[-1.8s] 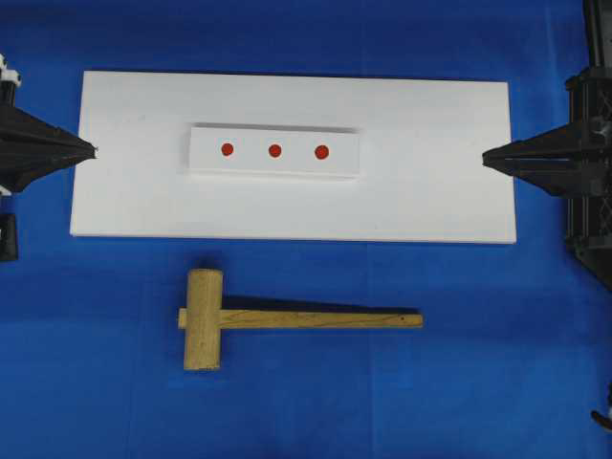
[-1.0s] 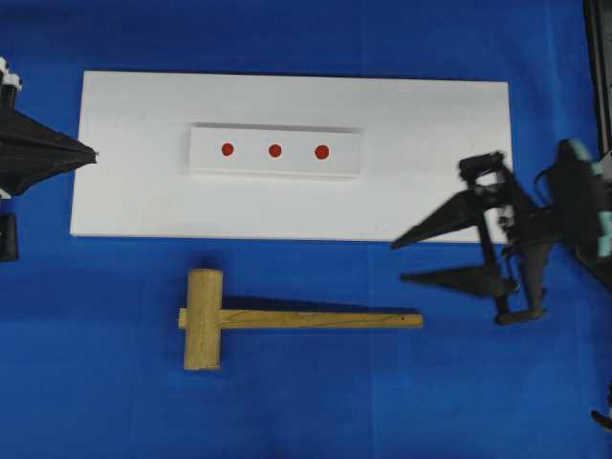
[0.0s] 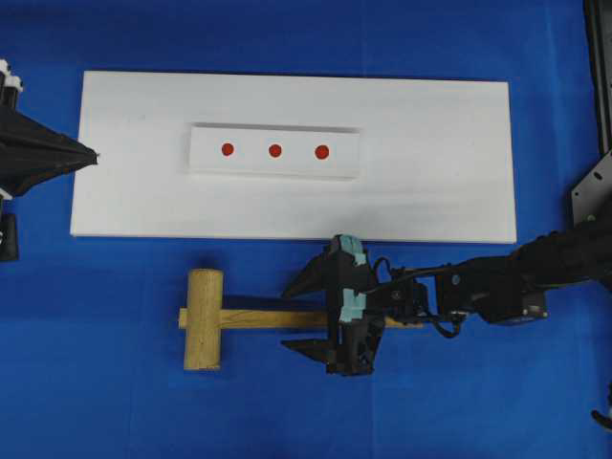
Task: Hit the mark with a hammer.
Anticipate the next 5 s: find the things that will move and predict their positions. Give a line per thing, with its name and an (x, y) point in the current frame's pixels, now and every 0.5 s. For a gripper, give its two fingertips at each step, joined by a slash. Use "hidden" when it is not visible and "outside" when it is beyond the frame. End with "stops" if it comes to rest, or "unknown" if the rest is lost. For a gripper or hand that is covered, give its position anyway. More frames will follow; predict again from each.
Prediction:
wooden hammer: (300, 319) (301, 316) (319, 317) (330, 312) (327, 225) (327, 183) (308, 136) stops
left gripper: (98, 154)/(98, 163) (99, 151)/(99, 159) (99, 150)/(99, 159) (99, 152)/(99, 160) (100, 152)/(100, 161) (100, 152)/(100, 161) (100, 153)/(100, 161) (102, 131)/(100, 160) (103, 108)/(100, 160) (139, 96)/(140, 156) (204, 97)/(208, 150)
right gripper: (282, 296)/(280, 342) (275, 302)/(272, 328) (281, 305)/(280, 328) (290, 298)/(289, 324) (290, 211)/(289, 234) (286, 172)/(286, 195) (268, 118)/(278, 147) stops

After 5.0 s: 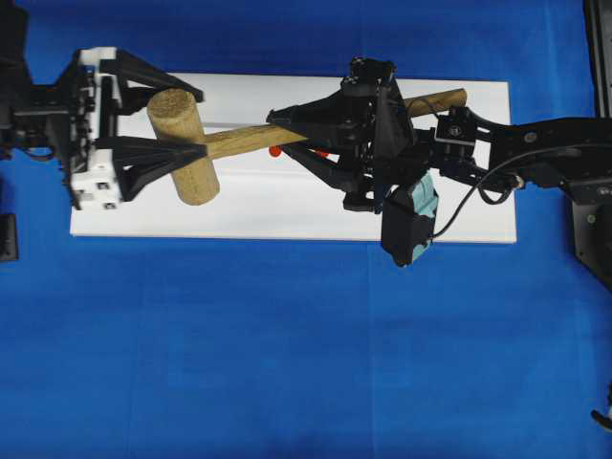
wooden hammer: (307, 136) (307, 135) (305, 134) (304, 141) (302, 148) (301, 156) (301, 156) (302, 153) (338, 151) (365, 138) (372, 115)
left gripper: (204, 97)/(208, 150) (216, 110)/(219, 143) (216, 109)/(220, 142) (216, 116)/(218, 154) (215, 123)/(216, 165) (215, 132)/(214, 176) (215, 132)/(214, 176) (214, 126)/(213, 182) (181, 121)/(181, 184) (149, 120)/(149, 183) (132, 121)/(132, 185)
right gripper: (267, 118)/(277, 145) (267, 116)/(276, 143) (266, 116)/(276, 143) (272, 123)/(279, 160) (278, 131)/(282, 177) (281, 131)/(283, 183) (282, 143)/(281, 170) (284, 146)/(282, 162) (324, 145)/(320, 161) (355, 132)/(348, 150) (364, 110)/(354, 129)

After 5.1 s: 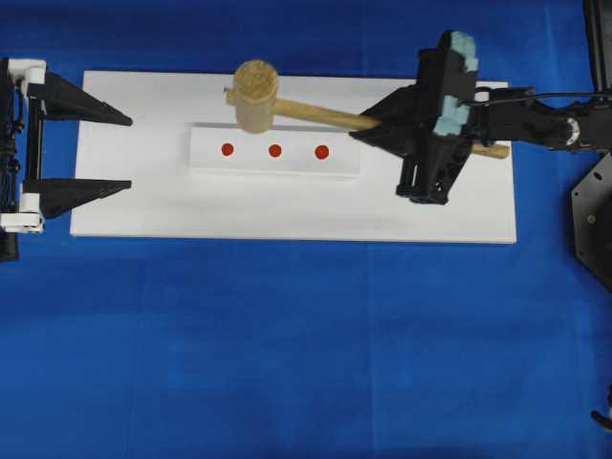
wooden hammer: (367, 119) (325, 123) (325, 152) (367, 131) (382, 131) (375, 144) (409, 131) (419, 150) (417, 156) (412, 146) (377, 153)
left gripper: (132, 121)/(132, 185) (132, 121)/(132, 185) (132, 120)/(132, 181) (131, 117)/(131, 179) (131, 117)/(131, 179) (131, 117)/(131, 179) (131, 117)/(131, 179) (131, 117)/(131, 179) (131, 117)/(131, 179) (131, 117)/(131, 179) (143, 118)/(144, 180)
right gripper: (359, 116)/(349, 134) (317, 119)/(308, 138) (319, 146)/(313, 164) (359, 127)/(350, 146) (372, 126)/(363, 144) (366, 139)/(357, 156) (401, 126)/(390, 145) (412, 145)/(402, 163) (410, 151)/(400, 168) (402, 142)/(393, 160) (367, 149)/(358, 167)

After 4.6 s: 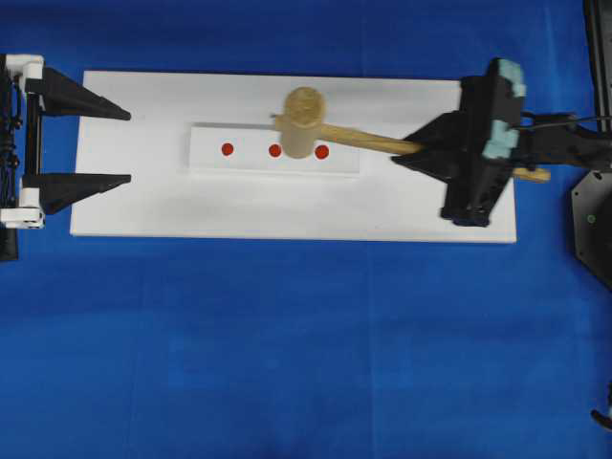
wooden hammer: (411, 144) (369, 156) (326, 167) (317, 169) (317, 169) (314, 171) (311, 174) (305, 180) (299, 187) (295, 200) (295, 202)
left gripper: (131, 117)/(131, 179) (146, 118)/(147, 180) (161, 119)/(163, 181) (205, 126)/(206, 184) (228, 133)/(229, 180) (226, 138)/(229, 177) (223, 141)/(228, 178) (223, 157)/(227, 180) (224, 177)/(227, 184) (227, 198)/(228, 205) (227, 199)/(229, 206)
right gripper: (401, 141)/(391, 159) (358, 151)/(350, 169) (315, 161)/(309, 179) (306, 164)/(300, 182) (306, 164)/(300, 182) (304, 158)/(300, 187) (300, 149)/(299, 198) (296, 148)/(296, 201) (291, 149)/(294, 204) (290, 177)/(301, 206) (290, 183)/(300, 208)

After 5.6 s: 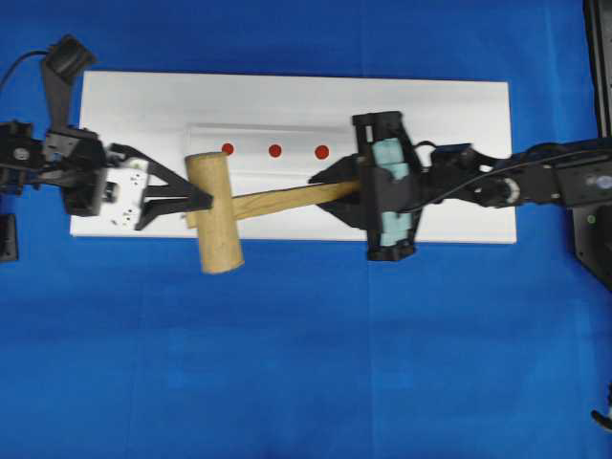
wooden hammer: (318, 197) (357, 195) (339, 234) (320, 272) (301, 311) (296, 314) stops
left gripper: (212, 197)/(211, 205) (140, 180)/(143, 191) (136, 164)/(139, 190) (133, 148)/(135, 188) (129, 132)/(132, 186) (129, 132)/(131, 186) (128, 132)/(131, 186) (128, 132)/(130, 186) (124, 130)/(126, 186) stops
right gripper: (308, 182)/(316, 205) (348, 181)/(353, 203) (329, 220)/(332, 242) (311, 259)/(310, 281) (292, 299)/(289, 321) (291, 302)/(288, 324) (290, 305)/(287, 327) (291, 299)/(288, 354) (291, 284)/(293, 343) (298, 210)/(294, 268) (317, 156)/(312, 213)

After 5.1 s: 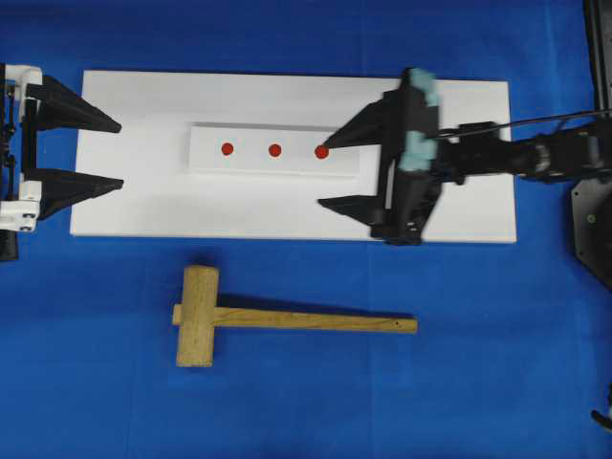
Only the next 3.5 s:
left gripper: (121, 128)/(123, 184) (101, 124)/(101, 182) (82, 124)/(81, 184) (72, 131)/(71, 189) stops
right gripper: (323, 144)/(318, 201) (408, 131)/(404, 192) (464, 130)/(461, 192) (476, 142)/(474, 200) (482, 144)/(480, 202) stops

